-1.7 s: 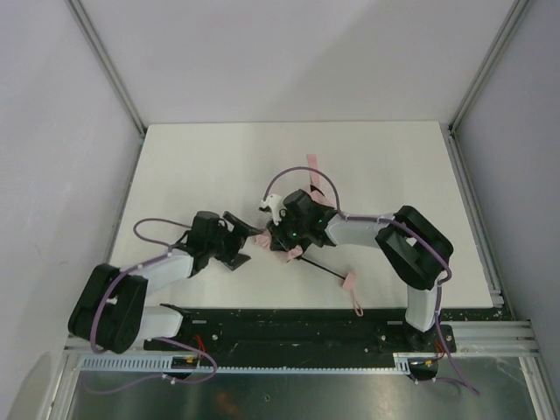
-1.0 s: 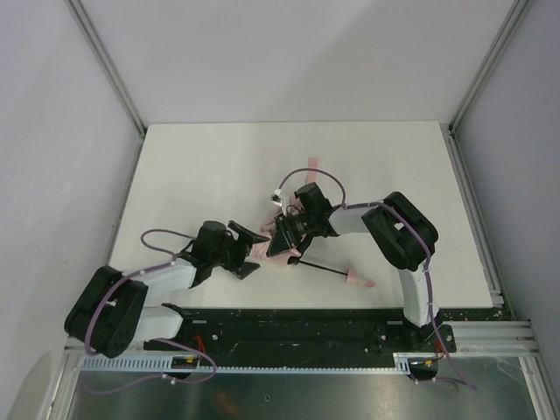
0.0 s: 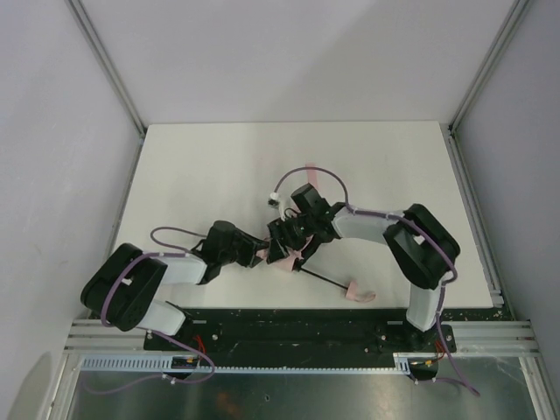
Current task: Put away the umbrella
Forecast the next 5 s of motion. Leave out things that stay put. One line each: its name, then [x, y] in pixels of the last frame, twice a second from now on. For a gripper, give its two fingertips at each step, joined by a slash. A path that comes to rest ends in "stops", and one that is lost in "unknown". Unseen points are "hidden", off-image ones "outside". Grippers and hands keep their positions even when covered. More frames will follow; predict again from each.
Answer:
pink folding umbrella: [299, 239] [300, 238] [300, 237] [299, 234] [287, 234] [287, 239] [288, 241] [289, 241] [290, 241] [288, 242] [284, 242]
robot's left gripper: [267, 252]/[270, 244] [268, 253]/[271, 245] [267, 253]/[270, 245] [260, 251]/[271, 227] [241, 254]/[252, 229] [248, 262]/[259, 237] [256, 257]/[263, 241] [261, 253]/[265, 244] [260, 254]/[264, 246] [258, 255]/[262, 246] [250, 252]/[262, 229]
robot's right gripper: [269, 260]/[280, 252] [266, 273]/[281, 248] [278, 259]/[286, 245] [277, 252]/[282, 245] [263, 255]/[267, 251] [262, 262]/[265, 259] [263, 262]/[265, 259] [263, 261]/[270, 255] [260, 275]/[274, 249] [269, 263]/[275, 251] [267, 254]/[271, 248]

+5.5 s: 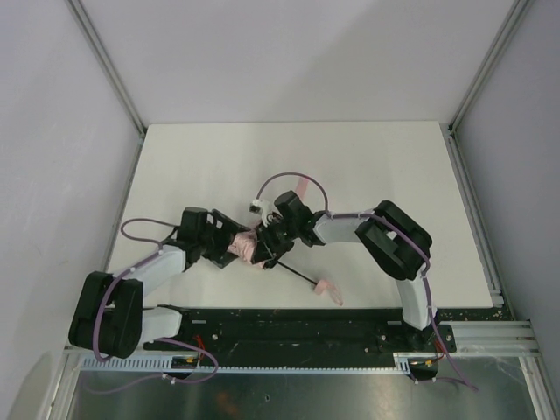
pink folding umbrella: [277, 242] [279, 246] [280, 250] [282, 254] [281, 255] [283, 250] [287, 240] [290, 240] [287, 243] stops
robot's left gripper: [237, 254]/[249, 229] [242, 257]/[250, 241] [248, 255]/[252, 247] [249, 255]/[253, 247] [250, 256]/[254, 249] [248, 257]/[255, 246] [225, 245]/[235, 221] [236, 262]/[246, 238] [255, 265]/[265, 241] [257, 271]/[266, 246] [256, 265]/[264, 240]
robot's right gripper: [254, 262]/[257, 259] [256, 268]/[259, 266] [259, 269]/[265, 265] [248, 277]/[264, 256] [258, 267]/[264, 257] [263, 263]/[266, 260] [276, 246]/[277, 242] [278, 256]/[279, 252] [270, 258]/[271, 254] stops

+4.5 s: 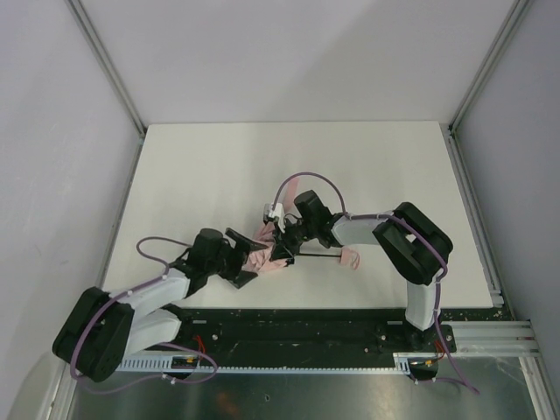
robot's left gripper: [257, 272]/[266, 247] [256, 265]/[264, 240] [258, 257]/[263, 245] [258, 254]/[263, 244] [257, 253]/[261, 244] [240, 256]/[250, 233] [244, 257]/[255, 234] [250, 254]/[262, 232] [253, 253]/[265, 232] [262, 238]/[264, 234] [261, 237]/[262, 235]
robot's right gripper: [271, 258]/[271, 254] [271, 257]/[271, 253] [270, 257]/[272, 250] [274, 255]/[288, 232] [270, 263]/[279, 244] [267, 252]/[270, 247] [266, 251]/[268, 249] [269, 255]/[270, 254] [270, 255]/[271, 254] [273, 252]/[276, 250] [262, 242]/[279, 223]

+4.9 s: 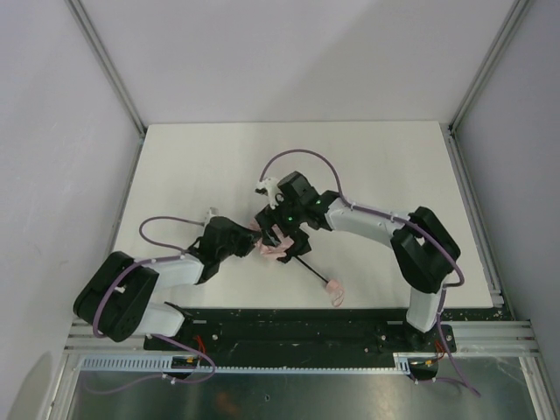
pink folding umbrella: [285, 243] [281, 243] [279, 237] [277, 232] [277, 240] stops
robot's left gripper: [262, 236]/[262, 235] [257, 235]/[258, 233] [247, 233]/[249, 227] [237, 249]/[249, 228] [247, 250]/[260, 229] [248, 237]/[260, 212] [246, 247]/[261, 222] [246, 255]/[260, 231] [254, 236]/[255, 234] stops
robot's right gripper: [264, 243]/[280, 226] [263, 253]/[276, 234] [265, 241]/[268, 237] [265, 241]/[267, 237] [268, 248]/[270, 247] [269, 249]/[270, 247] [269, 249]/[270, 247] [269, 250]/[270, 248] [269, 246]/[271, 244] [262, 244]/[276, 231] [262, 242]/[268, 234]

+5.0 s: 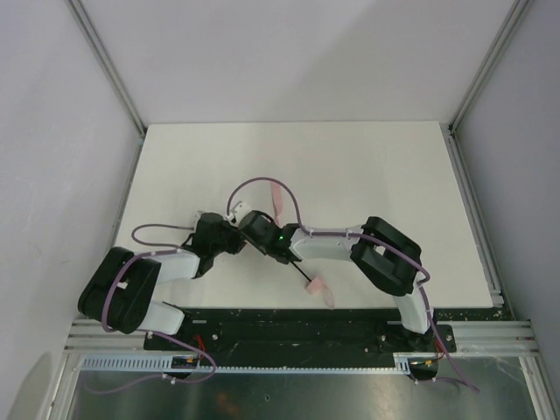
pink folding umbrella: [276, 240] [275, 235] [276, 245] [275, 249] [275, 251] [276, 250] [285, 244] [295, 230] [301, 216] [306, 209] [312, 203]
robot's left gripper: [253, 234]/[253, 233] [243, 245]/[252, 224] [252, 247]/[262, 227] [258, 241]/[258, 240] [258, 243]/[259, 242] [259, 245]/[260, 243] [246, 244]/[255, 224] [248, 216]/[260, 206] [274, 221]/[286, 215] [287, 229]/[295, 229] [298, 245]/[298, 245]
robot's right gripper: [263, 240]/[268, 235] [262, 235]/[263, 234] [263, 244]/[264, 243] [262, 246]/[269, 242] [255, 262]/[269, 241] [263, 249]/[268, 241] [274, 243]/[280, 235] [286, 225]/[292, 223] [290, 210]/[294, 209] [298, 200]/[300, 199] [304, 193]/[306, 192]

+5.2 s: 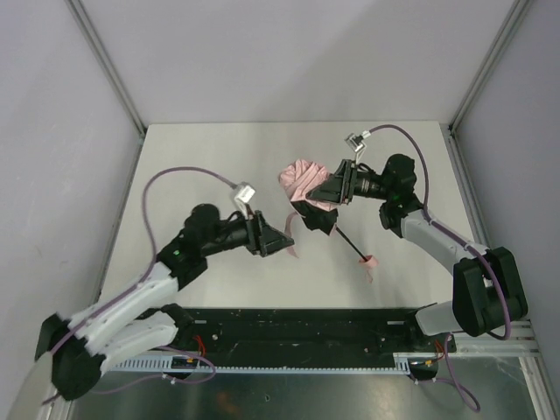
pink folding umbrella: [315, 200] [315, 210] [317, 209] [323, 198] [318, 193] [314, 198] [311, 189] [310, 190] [314, 183] [337, 156] [341, 171]
robot's left gripper: [283, 234]/[293, 240] [284, 221]/[293, 242] [309, 253]/[309, 255] [290, 227]/[290, 227] [299, 238]/[299, 238] [291, 235]/[291, 235] [264, 217]/[264, 217] [265, 204]/[265, 204] [272, 228]/[275, 230] [237, 211]/[259, 221] [232, 213]/[253, 223]
robot's right gripper: [307, 194]/[308, 192] [311, 212]/[308, 207] [312, 208]/[308, 203] [318, 192]/[316, 189] [311, 182]/[309, 183] [307, 192]/[306, 192] [301, 181]/[299, 183] [300, 182]/[299, 183] [304, 176]/[302, 176] [324, 146]/[328, 145] [344, 133]/[355, 127]

